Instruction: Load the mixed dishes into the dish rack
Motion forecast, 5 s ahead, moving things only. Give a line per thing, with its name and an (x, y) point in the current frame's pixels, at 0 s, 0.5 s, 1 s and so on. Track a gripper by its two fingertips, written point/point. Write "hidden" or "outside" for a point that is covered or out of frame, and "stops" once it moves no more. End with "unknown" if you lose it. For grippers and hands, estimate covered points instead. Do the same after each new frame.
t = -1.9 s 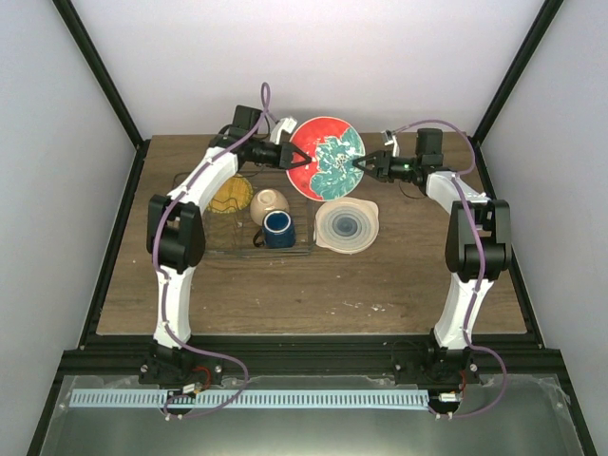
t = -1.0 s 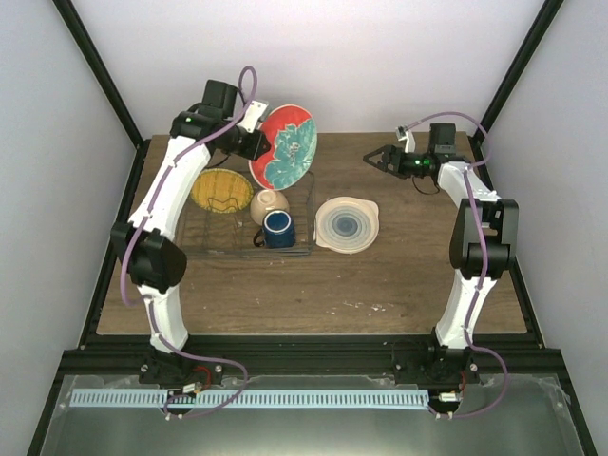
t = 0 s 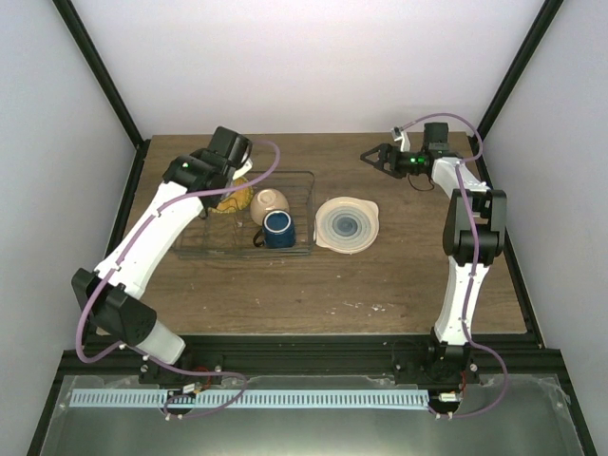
robot's left gripper: (203, 172)/(207, 177) (205, 192)/(206, 197) (207, 194)/(208, 199) (219, 199)/(220, 204) (225, 204)/(225, 209) (217, 189)/(219, 215) (224, 172)/(232, 209) (246, 123)/(270, 158) (206, 98)/(244, 109) (198, 110)/(235, 114) (194, 114)/(232, 119)
robot's right gripper: (362, 158)/(375, 165) (362, 157)/(375, 165) (362, 157)/(374, 166) (362, 162)/(374, 171) (361, 163)/(373, 171) (360, 167)/(372, 176) (361, 163)/(374, 170) (363, 168)/(380, 174) (369, 186)/(390, 193) (371, 207)/(390, 214) (360, 215)/(379, 217)

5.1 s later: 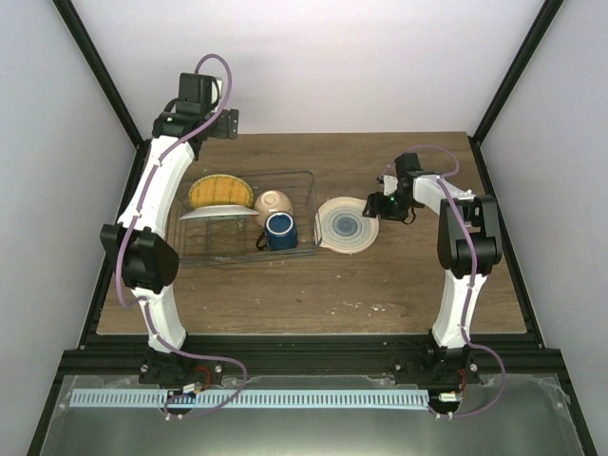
cream plate with blue-grey centre: (347, 225) (348, 224) (355, 218) (369, 207) (381, 197) (383, 182) (365, 168) (350, 163) (337, 166) (340, 167) (334, 167)
robot's left gripper: (193, 115)/(231, 120) (193, 116)/(230, 121) (214, 125)/(249, 129) (267, 122)/(298, 128) (304, 145)/(330, 149) (310, 147)/(335, 150) (312, 150)/(337, 154) (315, 156)/(339, 160) (321, 158)/(328, 159) (323, 158)/(327, 159) (318, 157)/(323, 158)
robot's right gripper: (364, 215)/(381, 217) (375, 217)/(377, 217) (381, 213)/(383, 214) (401, 209)/(402, 210) (415, 210)/(416, 211) (405, 179)/(406, 180) (385, 172)/(386, 173) (371, 165)/(373, 166) (367, 166)/(369, 167) (365, 169)/(368, 171) (364, 171)/(370, 173)

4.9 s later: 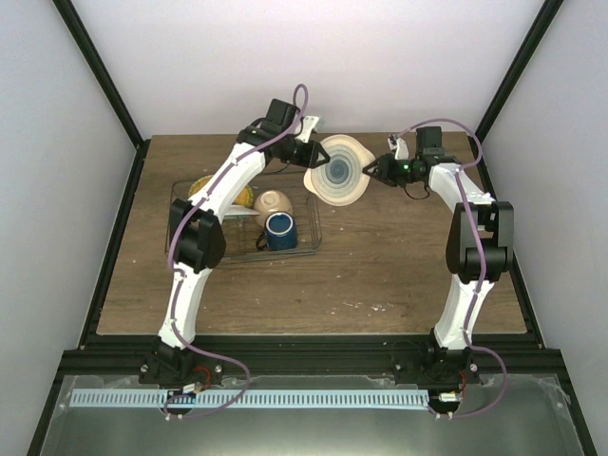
cream plate with blue-grey centre: (339, 170) (315, 155) (285, 188) (254, 212) (233, 231) hidden hidden hidden (219, 239) stops
robot's left gripper: (323, 158)/(327, 159) (302, 147)/(307, 148) (281, 159)/(287, 163) (250, 189)/(256, 195) (232, 204)/(237, 210) (217, 216)/(221, 223) (214, 214)/(216, 222) (222, 218)/(223, 225) (227, 224)/(228, 231) (234, 227)/(233, 234) (239, 219)/(239, 237)
robot's right gripper: (363, 171)/(368, 173) (367, 165)/(373, 167) (367, 171)/(373, 173) (366, 172)/(372, 175) (366, 172)/(372, 175) (366, 172)/(371, 175) (365, 172)/(371, 175) (365, 175)/(370, 178) (364, 179)/(370, 182) stops

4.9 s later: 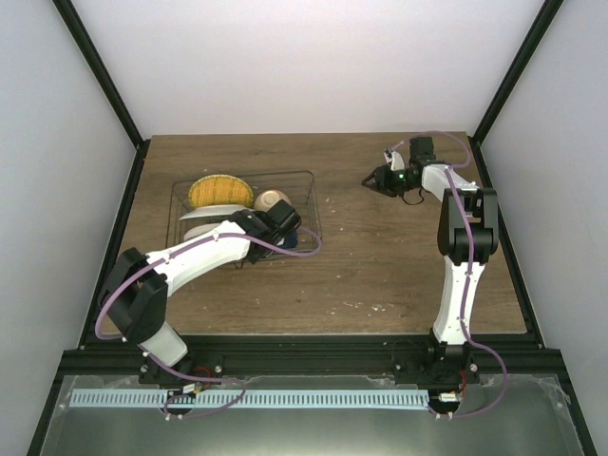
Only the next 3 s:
robot's left gripper: (239, 219)/(239, 236) (240, 207)/(243, 243) (244, 207)/(248, 243) (266, 183)/(278, 219) (222, 112)/(259, 131) (178, 130)/(211, 129) (156, 139)/(186, 131)
robot's right gripper: (364, 184)/(371, 187) (364, 181)/(372, 185) (364, 180)/(372, 183) (364, 177)/(375, 182) (366, 165)/(389, 171) (384, 160)/(409, 167) (408, 147)/(435, 157)

